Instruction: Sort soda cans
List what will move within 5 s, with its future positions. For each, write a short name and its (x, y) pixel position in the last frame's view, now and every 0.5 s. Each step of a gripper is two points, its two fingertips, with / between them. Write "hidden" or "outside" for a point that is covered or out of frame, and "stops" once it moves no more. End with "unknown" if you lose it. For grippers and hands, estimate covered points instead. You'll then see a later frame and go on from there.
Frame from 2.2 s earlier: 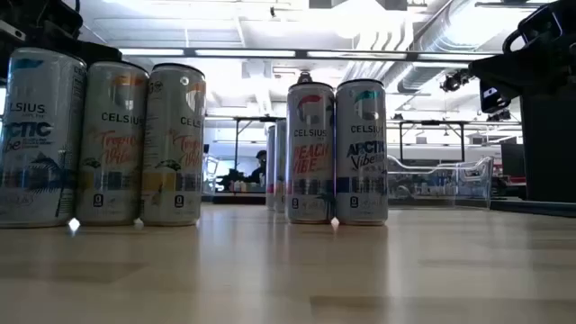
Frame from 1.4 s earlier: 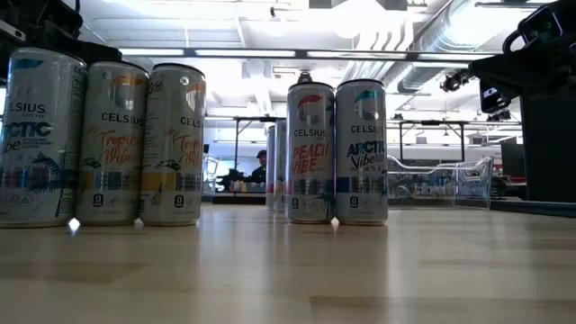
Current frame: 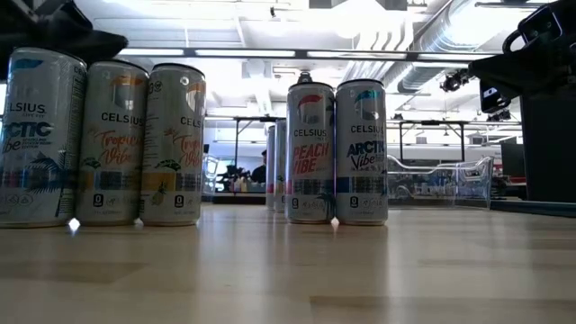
orange Tropical Vibe Celsius can: (292, 166) (292, 166) (292, 166) (292, 166) (292, 166) (292, 166) (292, 166) (292, 166) (292, 166) (293, 166) (283, 158)
robot's left gripper: (129, 44)/(129, 44) (142, 11)/(139, 6) (198, 40)/(197, 21) (271, 47)/(278, 33) (295, 92)/(303, 84) (261, 113)/(276, 112) (261, 137)/(283, 133) (272, 157)/(296, 156) (278, 159)/(303, 155) (282, 153)/(306, 147) (280, 143)/(301, 140)

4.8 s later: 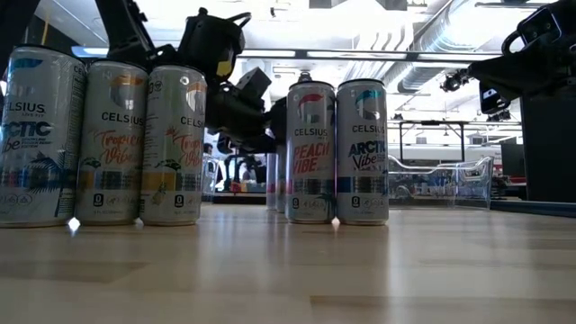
orange Tropical Vibe Celsius can: (293, 166) (266, 147) (227, 164) (225, 163) (230, 163) (230, 163) (230, 163) (230, 163) (230, 163) (237, 149) (230, 112)
robot's left gripper: (286, 148)/(306, 144) (257, 126)/(278, 126) (225, 145)/(245, 146) (219, 151)/(242, 149) (224, 134)/(245, 129) (229, 113)/(244, 110) (229, 118)/(244, 115) (228, 126)/(243, 121) (228, 127)/(243, 122) (230, 125)/(242, 121) (234, 62)/(246, 59)

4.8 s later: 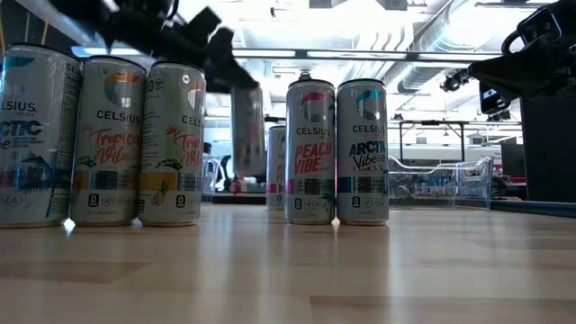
orange Tropical Vibe Celsius can: (248, 129) (202, 87) (195, 144) (196, 158) (198, 168) stops
robot's left gripper: (245, 88)/(256, 82) (204, 63)/(219, 63) (195, 115)/(211, 115) (193, 138)/(209, 137) (193, 140)/(212, 138) (194, 121)/(212, 120) (209, 60)/(220, 58) outside outside (205, 58)/(191, 36) (202, 75)/(191, 50)

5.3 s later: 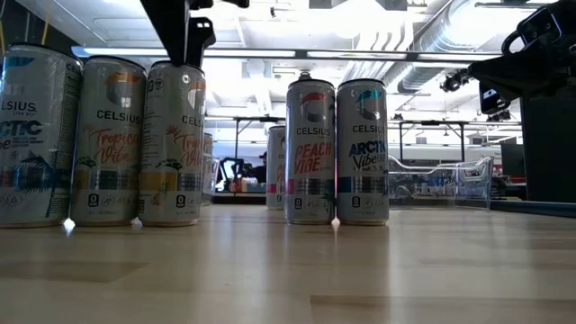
orange Tropical Vibe Celsius can: (172, 144) (172, 144) (172, 145) (177, 130) (213, 76) (200, 105) (190, 137) (188, 158) (190, 165) stops
robot's left gripper: (194, 88)/(180, 68) (196, 101)/(183, 84) (194, 114)/(176, 103) (194, 98)/(177, 89) (218, 55)/(215, 55) (190, 86)/(189, 86) (188, 123)/(186, 125) (195, 141)/(196, 142) (198, 147)/(199, 148) (197, 148)/(199, 148) (200, 143)/(201, 144)

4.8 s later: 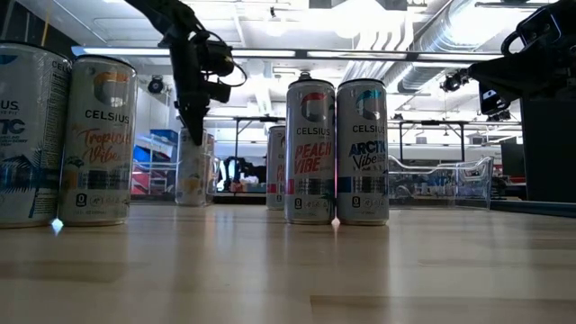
blue Arctic Vibe Celsius can: (362, 152) (362, 152) (362, 152) (362, 152) (362, 152) (362, 152) (362, 152) (362, 152) (362, 152) (362, 152) (378, 135)
robot's left gripper: (197, 145)/(199, 145) (199, 143)/(202, 144) (199, 142)/(202, 143) (207, 104)/(215, 105) (250, 53)/(262, 44) (264, 78)/(281, 67) (270, 80)/(288, 69) (271, 79)/(288, 69) (275, 69)/(291, 56) stops
robot's right gripper: (469, 72)/(469, 72) (469, 72)/(469, 72) (469, 72)/(469, 72) (469, 72)/(469, 72) (469, 72)/(469, 72) (468, 71)/(468, 71) outside (428, 34)/(423, 44) (401, 54)/(382, 70) (366, 99)/(348, 111) (375, 80)/(364, 91)

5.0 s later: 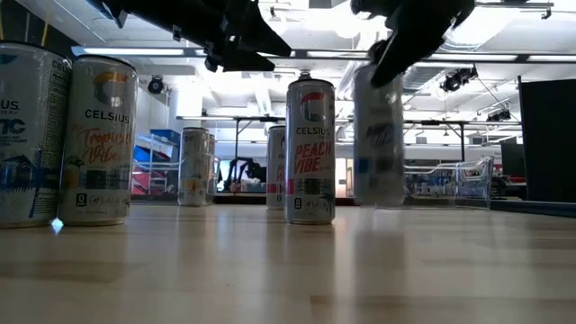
blue Arctic Vibe Celsius can: (378, 135) (396, 78) (379, 149) (373, 170) stops
robot's right gripper: (375, 80)/(364, 91) (391, 56)/(396, 60) (368, 130)/(374, 133) (364, 144)/(370, 145) (364, 137)/(372, 139) (365, 66)/(367, 77) (314, 97)/(316, 106) (306, 124)/(308, 132) (307, 119)/(309, 128) (307, 137)/(310, 143) (307, 133)/(310, 138)

